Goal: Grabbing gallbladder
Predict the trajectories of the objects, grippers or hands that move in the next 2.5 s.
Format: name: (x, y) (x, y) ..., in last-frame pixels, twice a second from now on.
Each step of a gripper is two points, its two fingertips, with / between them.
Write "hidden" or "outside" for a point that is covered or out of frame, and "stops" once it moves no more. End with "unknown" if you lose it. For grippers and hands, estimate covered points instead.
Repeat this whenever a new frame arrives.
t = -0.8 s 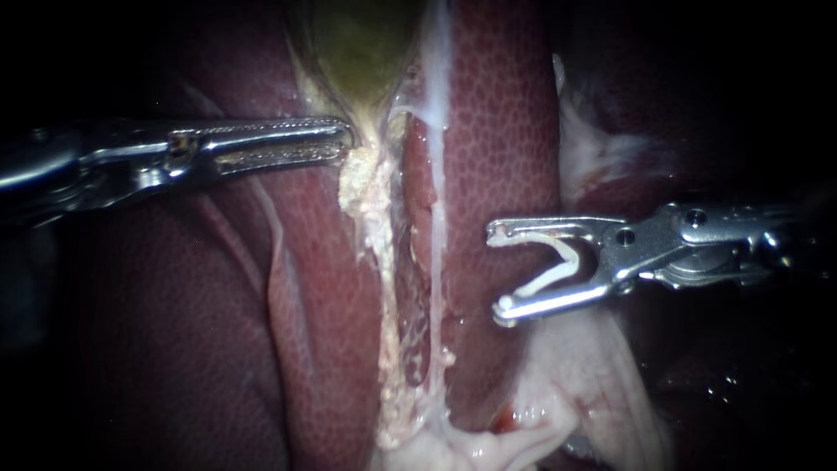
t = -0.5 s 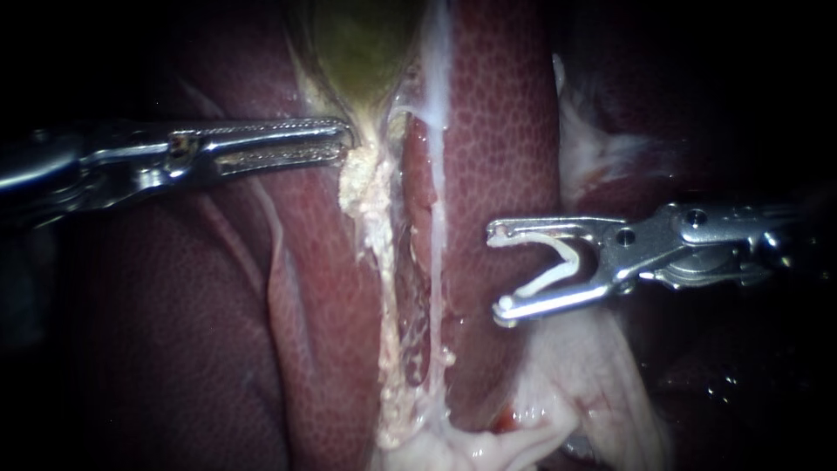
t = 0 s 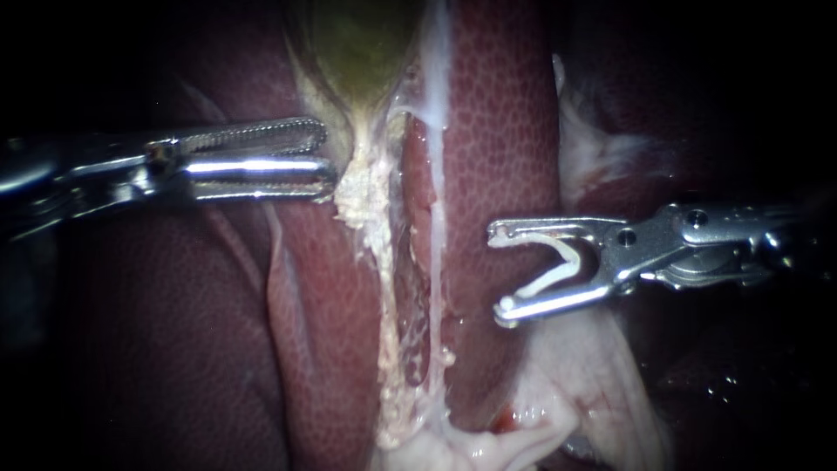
left gripper: (323, 127)/(333, 178) (335, 133)/(348, 192) (347, 140)/(362, 205) (357, 153)/(373, 195) (357, 175)/(364, 187) (313, 147)/(319, 160)

